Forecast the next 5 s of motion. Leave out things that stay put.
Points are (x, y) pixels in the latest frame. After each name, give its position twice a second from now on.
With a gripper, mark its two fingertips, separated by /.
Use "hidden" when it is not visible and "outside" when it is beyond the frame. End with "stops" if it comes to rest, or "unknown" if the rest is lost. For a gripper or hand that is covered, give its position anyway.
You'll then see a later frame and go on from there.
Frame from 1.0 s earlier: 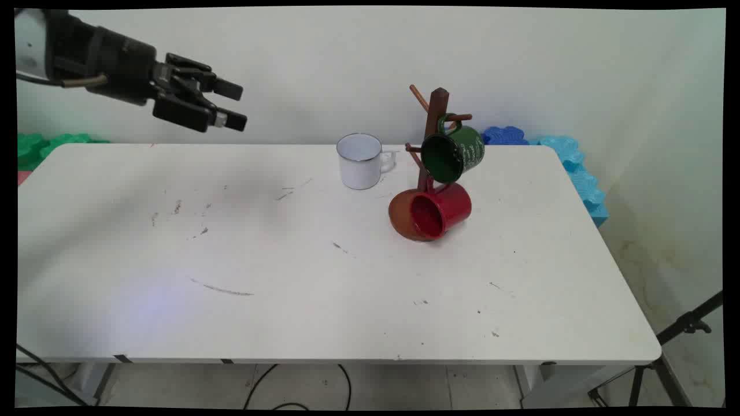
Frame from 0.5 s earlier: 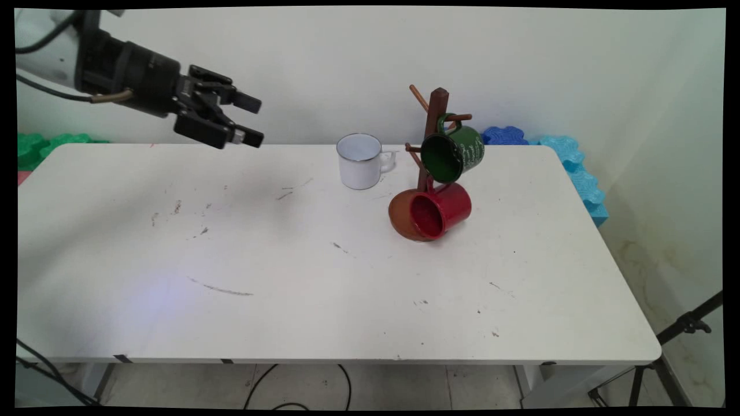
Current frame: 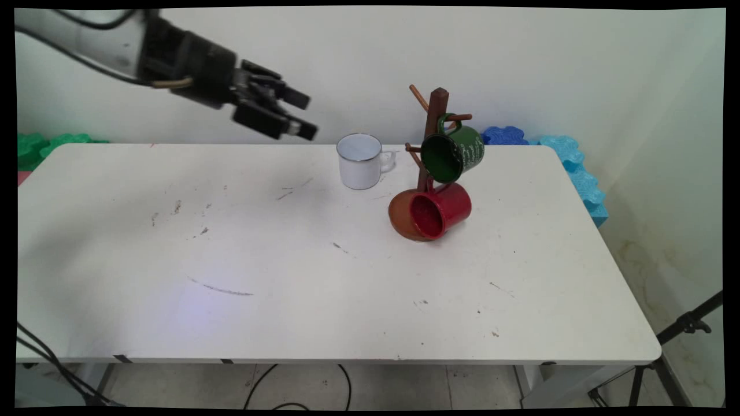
green mug with white lettering: (452, 151) (452, 151) (452, 151) (452, 151) (452, 151) (452, 151) (452, 151) (457, 152) (464, 149) (469, 145) (476, 144)
black two-finger gripper: (316, 134)/(309, 103) (368, 149)/(361, 127) (420, 165)/(413, 152) (453, 174)/(442, 162) (475, 178)/(456, 163) (487, 180)/(463, 161) (490, 178)/(464, 158) (479, 168)/(468, 159) (475, 163)/(472, 159) (480, 160)/(477, 156) (487, 159)/(484, 154)

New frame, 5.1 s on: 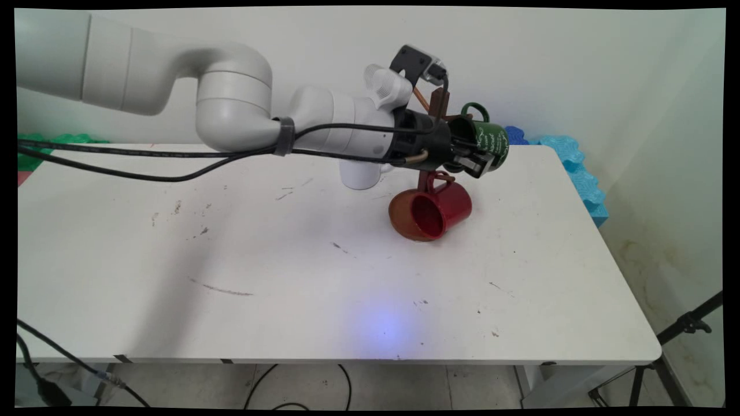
green mug with white lettering: (476, 143) (479, 141) (462, 137) (429, 131) (370, 138) (308, 163) (284, 184) (293, 194) (309, 197) (319, 199) (324, 203)
black two-finger gripper: (488, 158)/(484, 154) (490, 156)/(487, 151) (472, 153)/(470, 148) (435, 149)/(434, 143) (368, 158)/(369, 152) (303, 184)/(305, 179) (278, 206)/(280, 201) (288, 215)/(290, 210) (304, 217)/(306, 212) (313, 218)/(315, 214) (316, 222)/(319, 218)

